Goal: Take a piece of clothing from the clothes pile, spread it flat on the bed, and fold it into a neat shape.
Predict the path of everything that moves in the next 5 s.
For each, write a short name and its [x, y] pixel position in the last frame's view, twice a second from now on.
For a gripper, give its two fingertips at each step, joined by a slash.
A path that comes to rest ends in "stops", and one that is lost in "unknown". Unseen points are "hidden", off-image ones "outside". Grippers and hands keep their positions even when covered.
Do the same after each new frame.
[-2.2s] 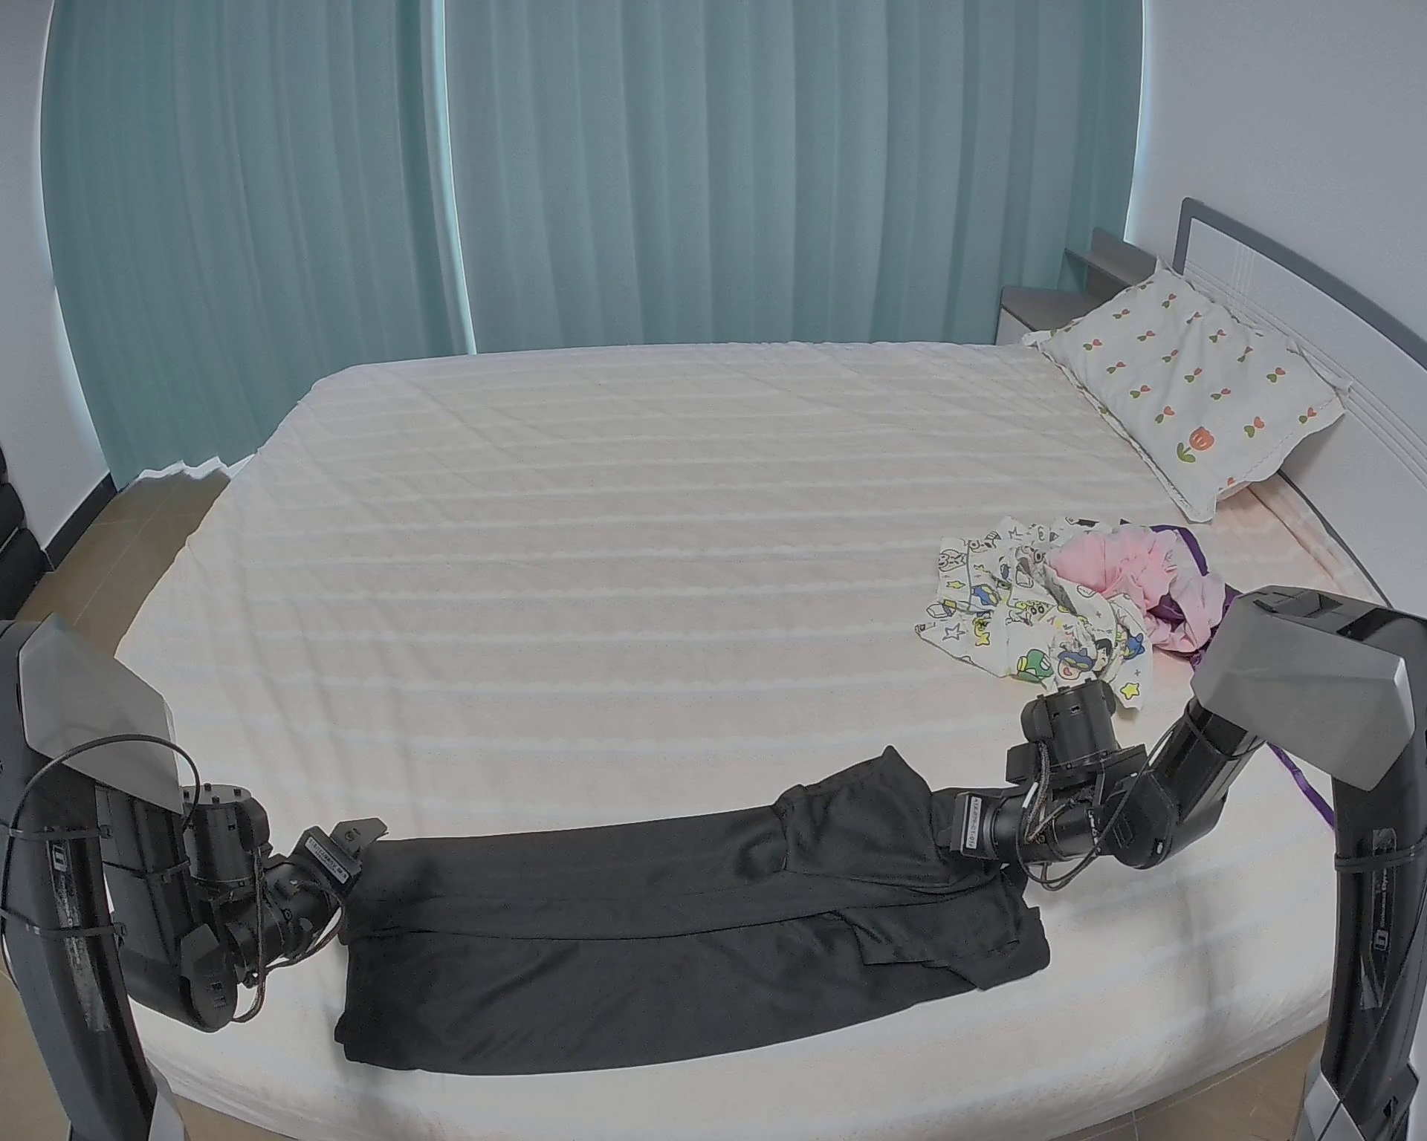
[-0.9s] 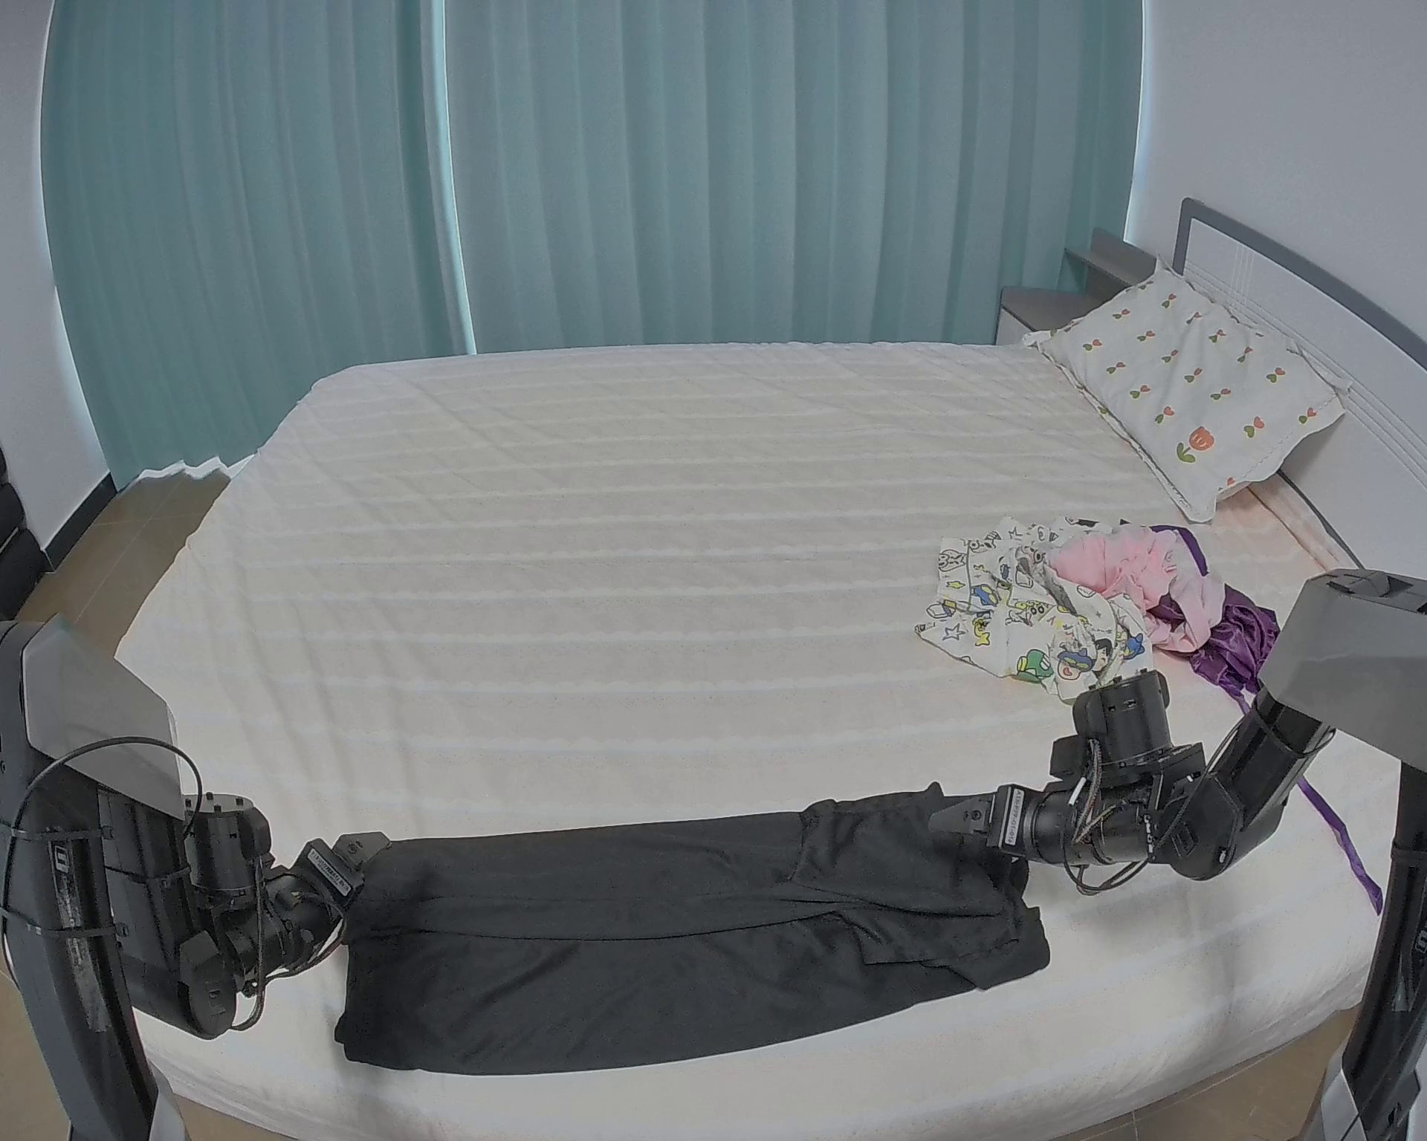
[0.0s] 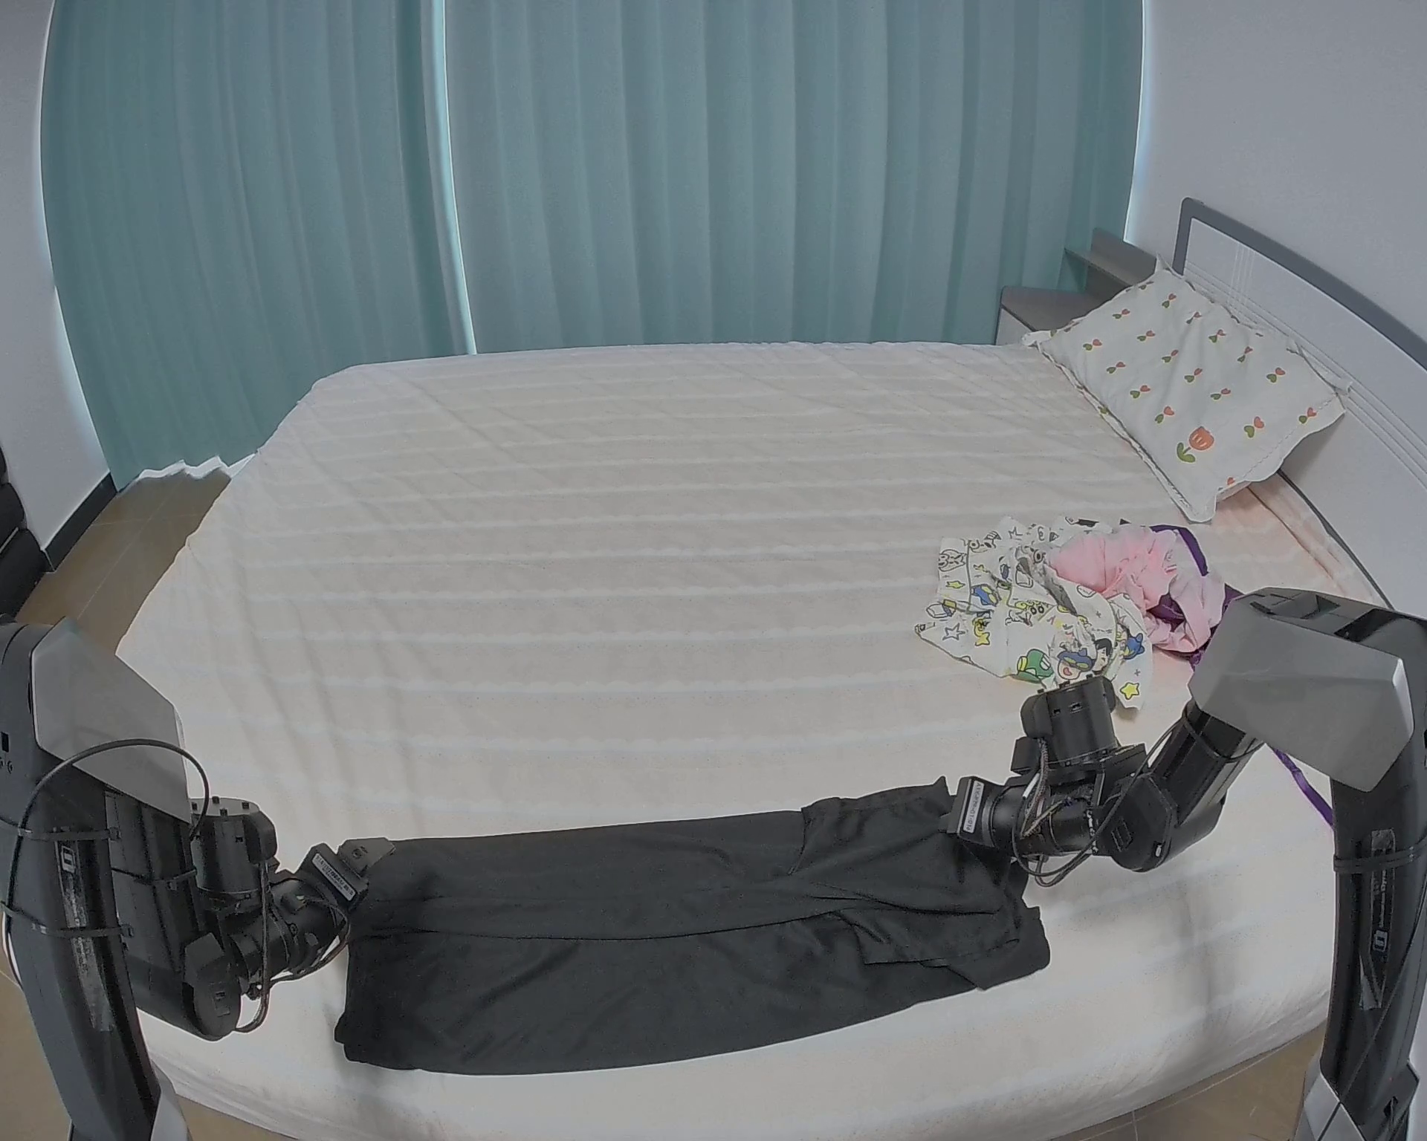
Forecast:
robot's left gripper: [341, 913]/[388, 847] [340, 907]/[388, 841] [317, 829]/[374, 772] [330, 868]/[390, 821] [354, 847]/[358, 844] [342, 834]/[345, 831] [343, 837]/[346, 834] [342, 837]/[346, 834] [343, 841]/[346, 838] [328, 866]/[366, 830] [301, 852]/[350, 791]
robot's right gripper: [944, 821]/[948, 822] [920, 801]/[993, 827] [953, 772]/[1019, 828] [966, 786]/[1028, 842] [965, 790]/[1028, 846] [971, 770]/[1032, 823] [963, 781]/[1009, 819] [991, 773]/[994, 776] [994, 743]/[997, 746] [969, 732]/[1022, 779] [1004, 729]/[1058, 789]

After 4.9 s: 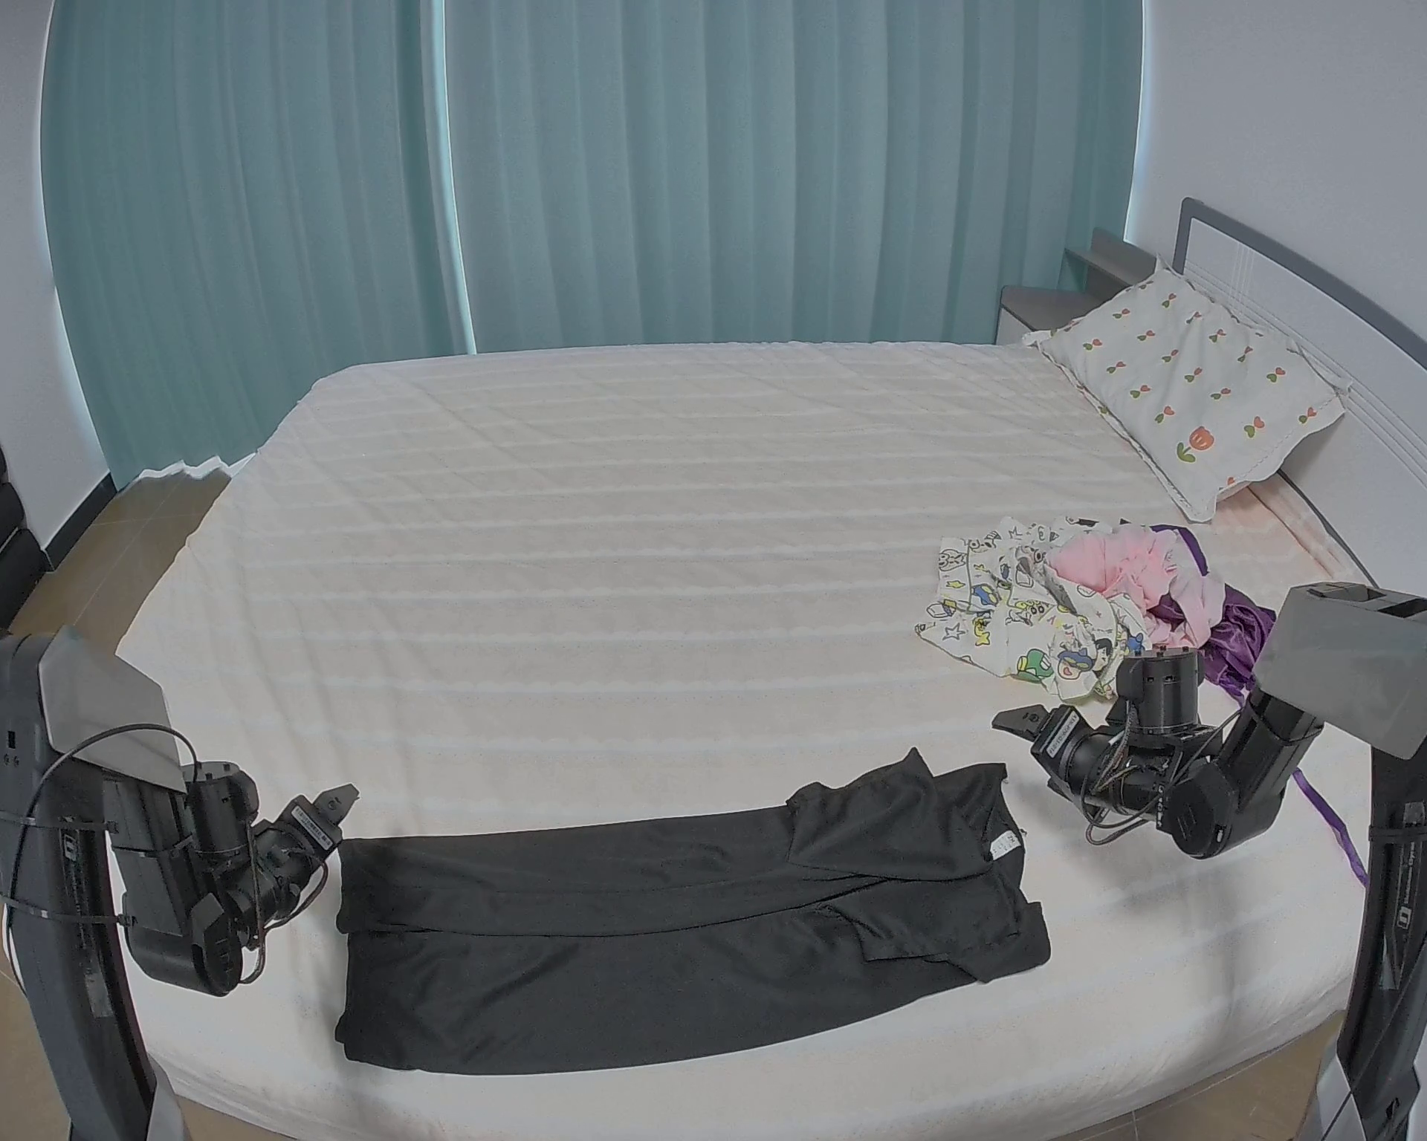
black T-shirt: [691, 925] [688, 892] [686, 860] [685, 846] stops
robot's left gripper: [302, 853]/[352, 794] [323, 911]/[373, 850] [332, 955]/[391, 902] [340, 942]/[405, 895] [380, 935]/[387, 932] [372, 945]/[376, 942] [362, 943]/[366, 940] [352, 955]/[358, 950] [308, 949]/[370, 896] [301, 824]/[358, 766] [344, 819]/[406, 772]
robot's right gripper: [999, 720]/[1051, 779] [997, 782]/[1053, 842] [993, 817]/[1049, 874] [983, 819]/[1039, 875] [990, 817]/[1047, 872] [977, 819]/[1035, 873] [1009, 847]/[1013, 850] [1017, 861]/[1020, 864] [995, 811]/[1054, 866] [993, 730]/[1049, 792] [973, 734]/[1028, 795]

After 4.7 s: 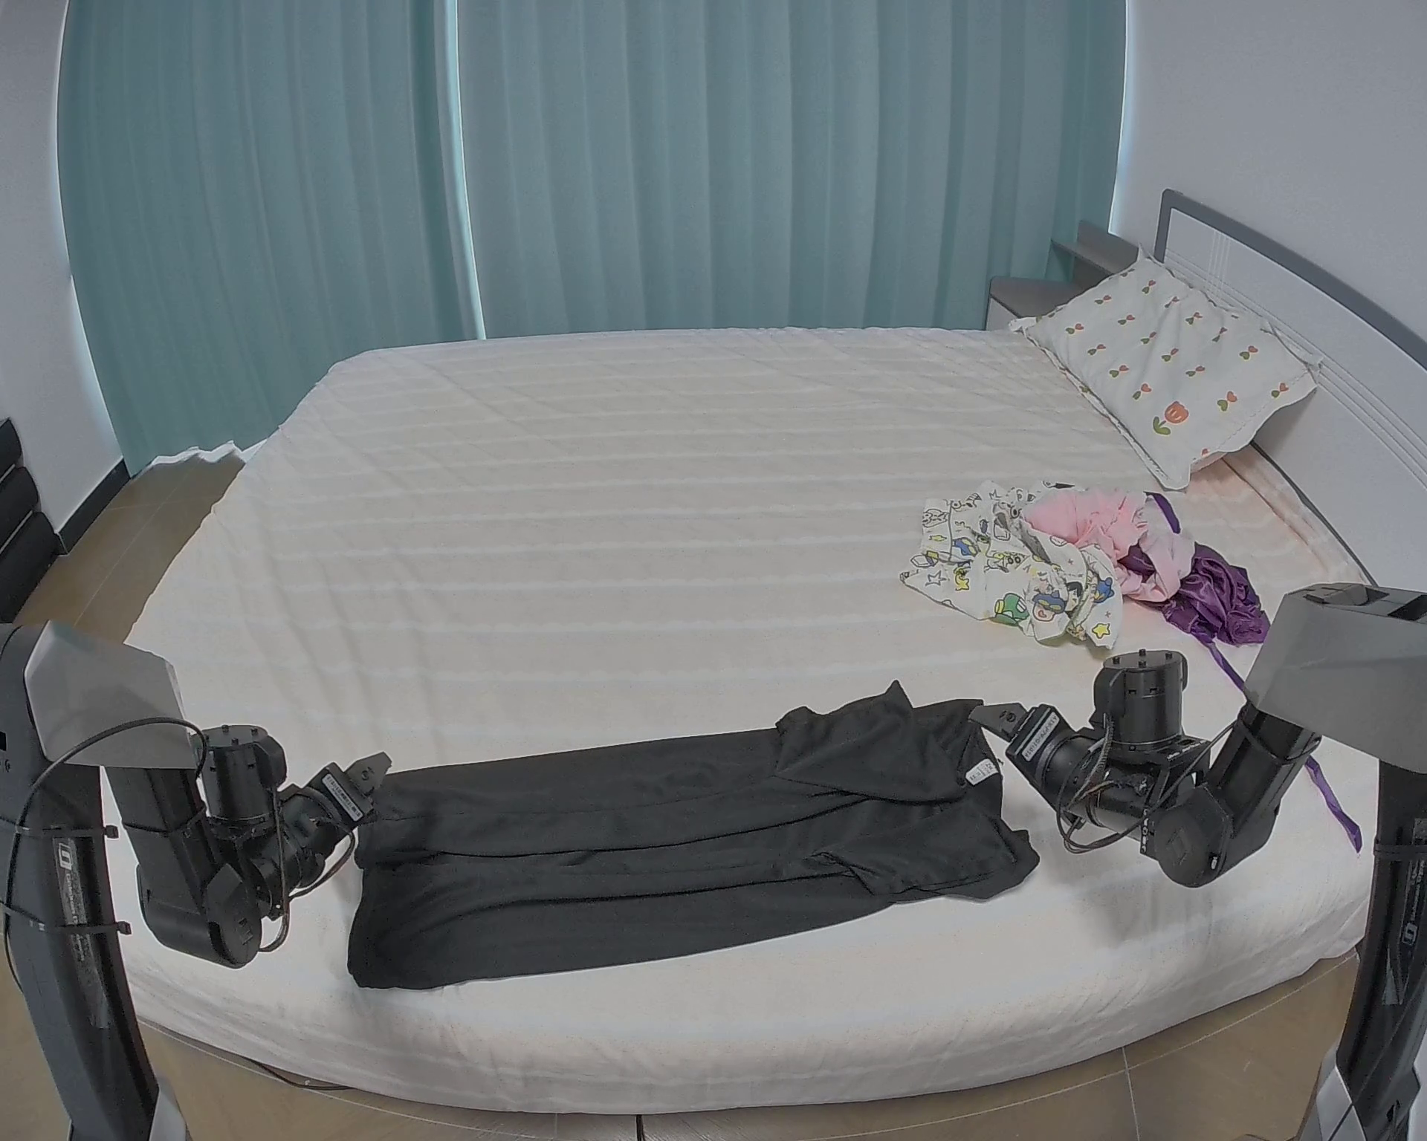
black T-shirt: [685, 847] [685, 847] [685, 847] [685, 847] [681, 845] [676, 843] [674, 841] [673, 840] [672, 839] [668, 814] [673, 829]
robot's left gripper: [324, 814]/[383, 760] [343, 819]/[407, 776] [356, 824]/[405, 796] [367, 797]/[370, 794] [360, 752]/[362, 749] [356, 735]/[358, 731] [351, 722]/[353, 718] [351, 721]/[353, 717] [348, 722]/[350, 717] [341, 700]/[343, 696] [330, 713]/[332, 709]
robot's right gripper: [978, 714]/[1034, 777] [971, 739]/[1026, 800] [970, 745]/[1025, 805] [972, 744]/[1027, 805] [972, 740]/[1026, 801] [948, 736]/[1004, 801] [890, 751]/[955, 811] [885, 748]/[952, 806] [919, 757]/[922, 760] [945, 654]/[949, 658] [959, 682]/[963, 685]

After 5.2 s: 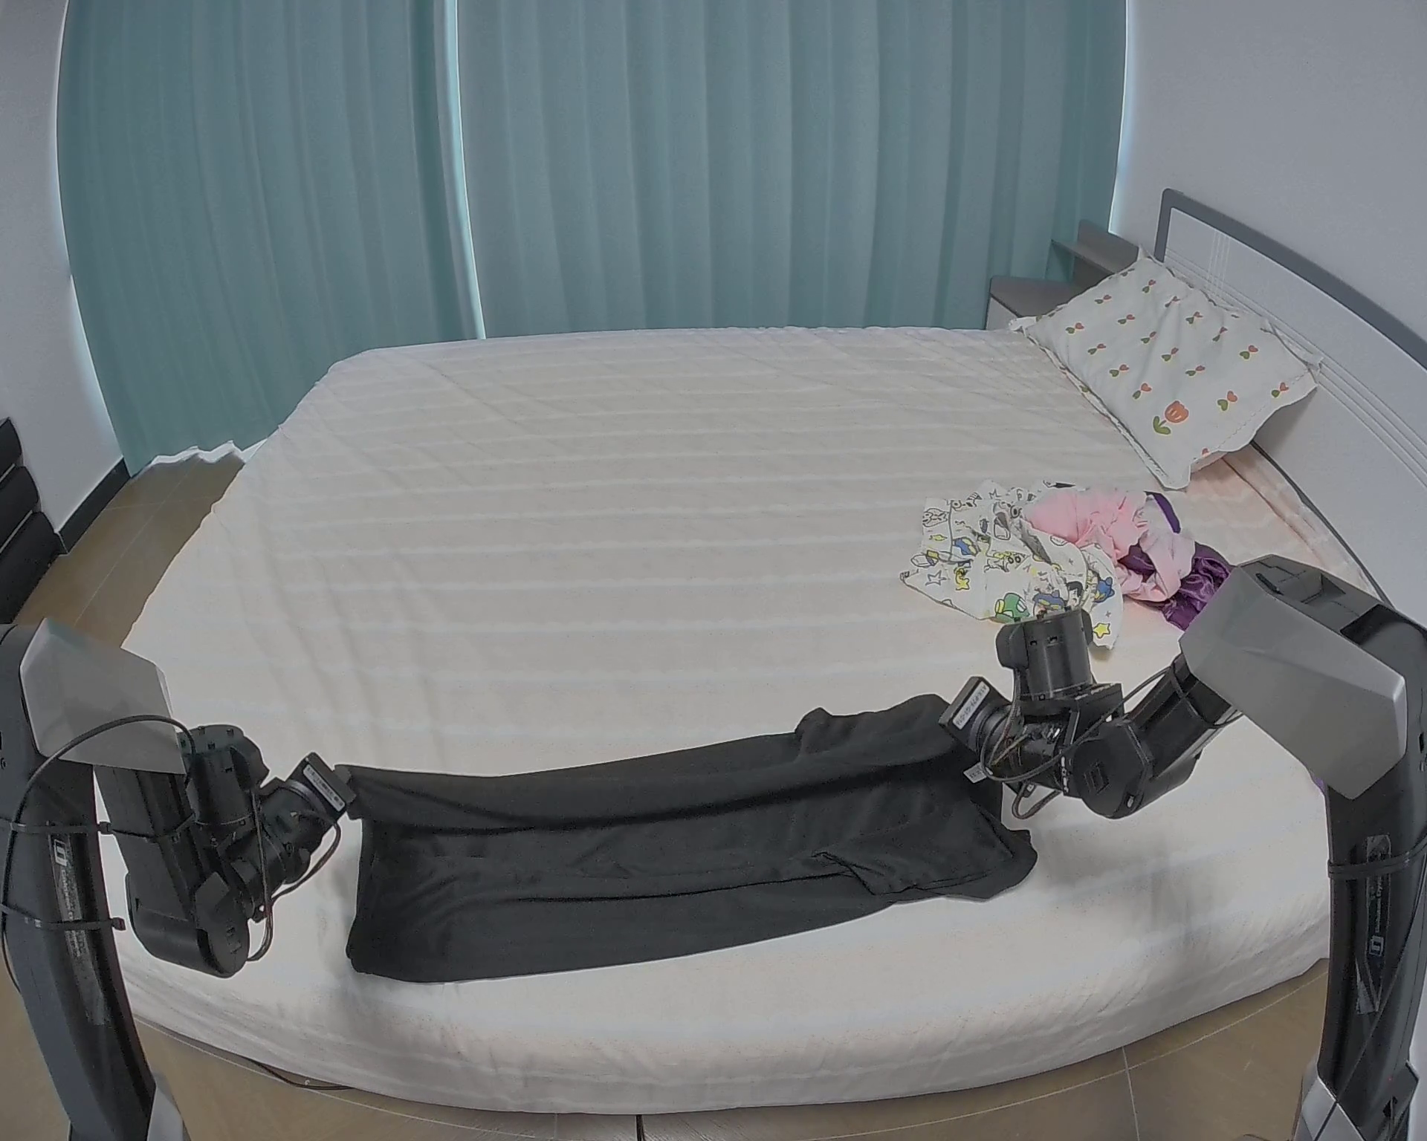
robot's left gripper: [340, 774]/[343, 771] [351, 848]/[356, 844] [313, 889]/[372, 840] [304, 811]/[352, 752] [330, 807]/[391, 759] [340, 843]/[408, 807] [354, 857]/[426, 830] [349, 865]/[425, 844] [372, 879]/[450, 861] [405, 873]/[410, 872] [359, 846]/[364, 844]
robot's right gripper: [959, 725]/[963, 728] [955, 782]/[959, 785] [942, 752]/[1012, 805] [995, 753]/[1054, 820] [1008, 762]/[1059, 833] [999, 782]/[1052, 850] [991, 793]/[1045, 860] stops

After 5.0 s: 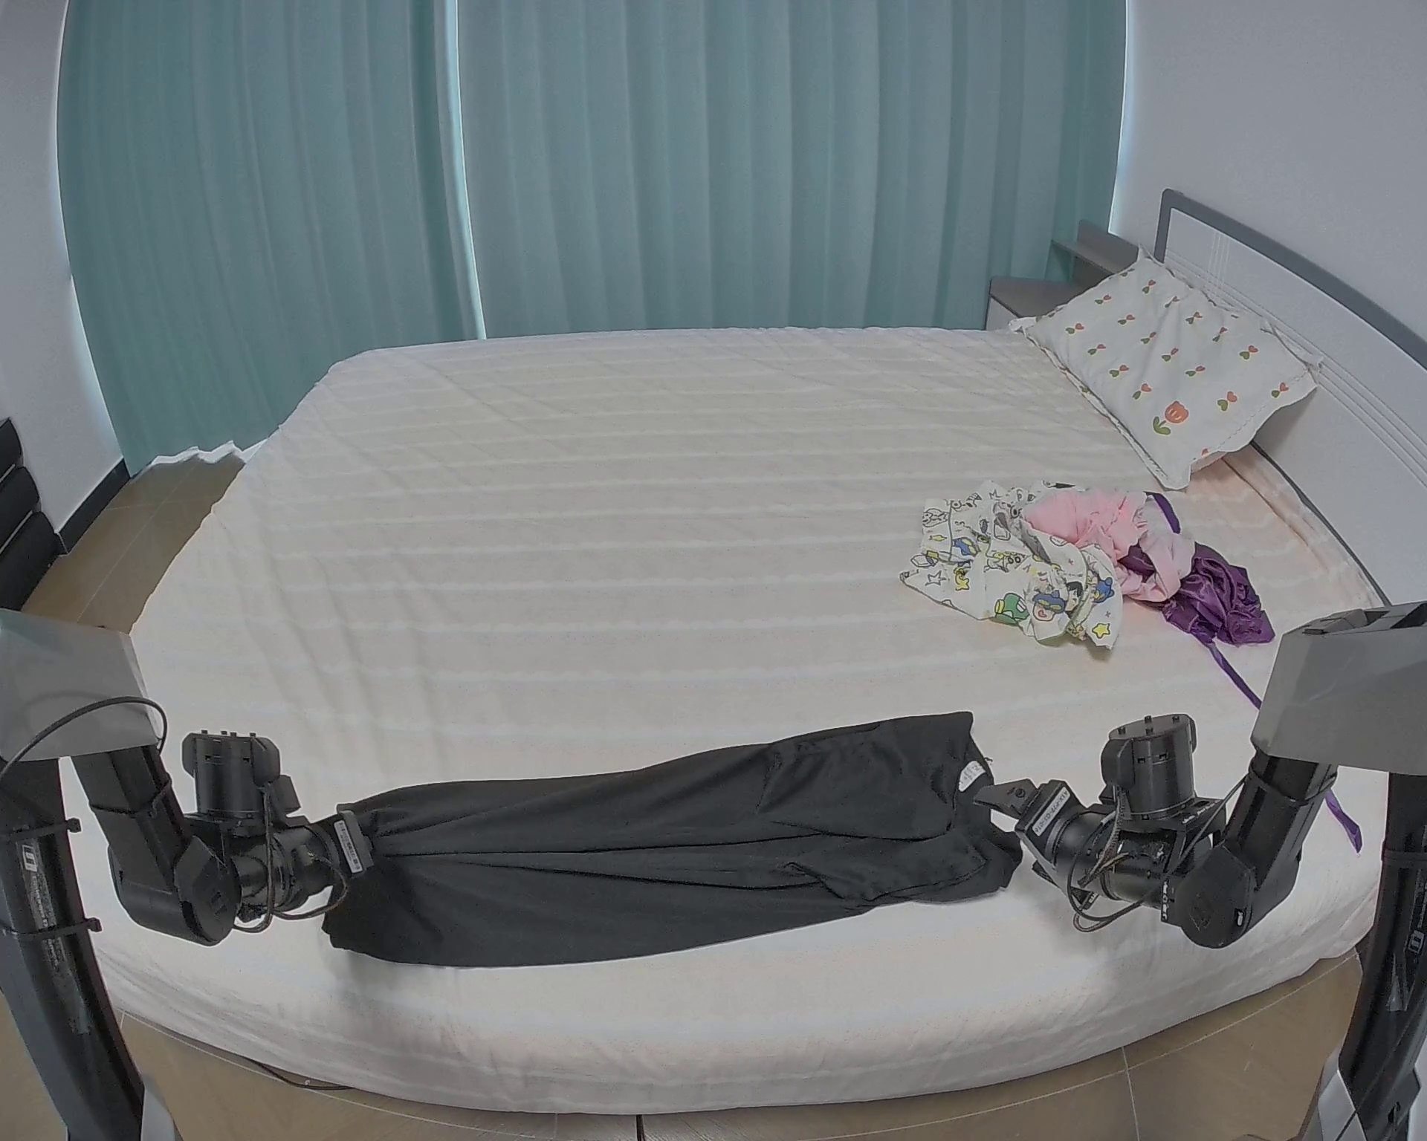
black T-shirt: [678, 851] [633, 853] [649, 851] [651, 851] [614, 846] [548, 841] [528, 841] [518, 843] [510, 838] [512, 813] [543, 812]
robot's left gripper: [359, 846]/[364, 844] [286, 821]/[291, 818] [371, 811]/[377, 809] [463, 819]/[470, 817] [496, 815]/[504, 814] [542, 814]/[549, 813] [569, 784]/[579, 782] [563, 787]/[660, 742] [508, 823]/[596, 761] [465, 834]/[530, 757] [433, 853]/[484, 772]

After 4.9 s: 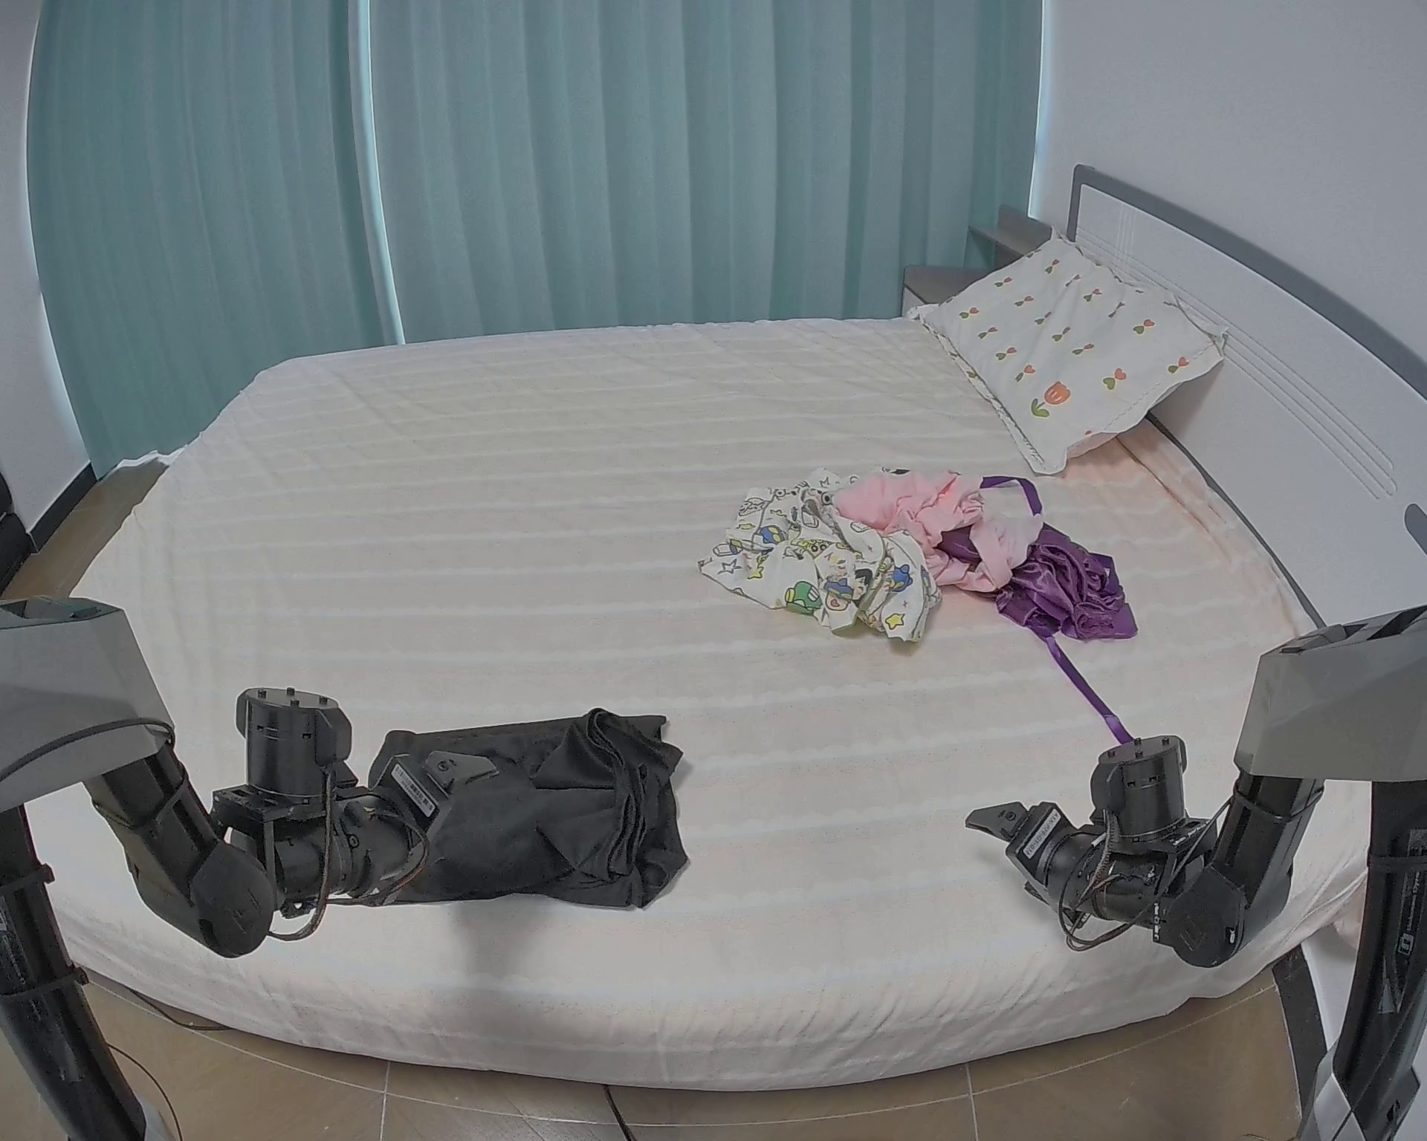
black T-shirt: [526, 811] [612, 817] [647, 831] [656, 864] [666, 881] [714, 890] [736, 915] [740, 936] stops
robot's left gripper: [437, 850]/[490, 770] [421, 863]/[467, 780] [429, 869]/[476, 786] [426, 869]/[474, 788] [425, 870]/[473, 788] [426, 873]/[473, 791] [427, 864]/[473, 782] [428, 867]/[474, 786] stops
robot's right gripper: [974, 817]/[1029, 881] [972, 821]/[1028, 885] [972, 820]/[1027, 883] [971, 819]/[1027, 882] [972, 820]/[1027, 883] [972, 820]/[1027, 883] [971, 823]/[1027, 885] [924, 800]/[989, 856] [841, 823]/[932, 825] [816, 835]/[873, 828] [885, 809]/[890, 810]

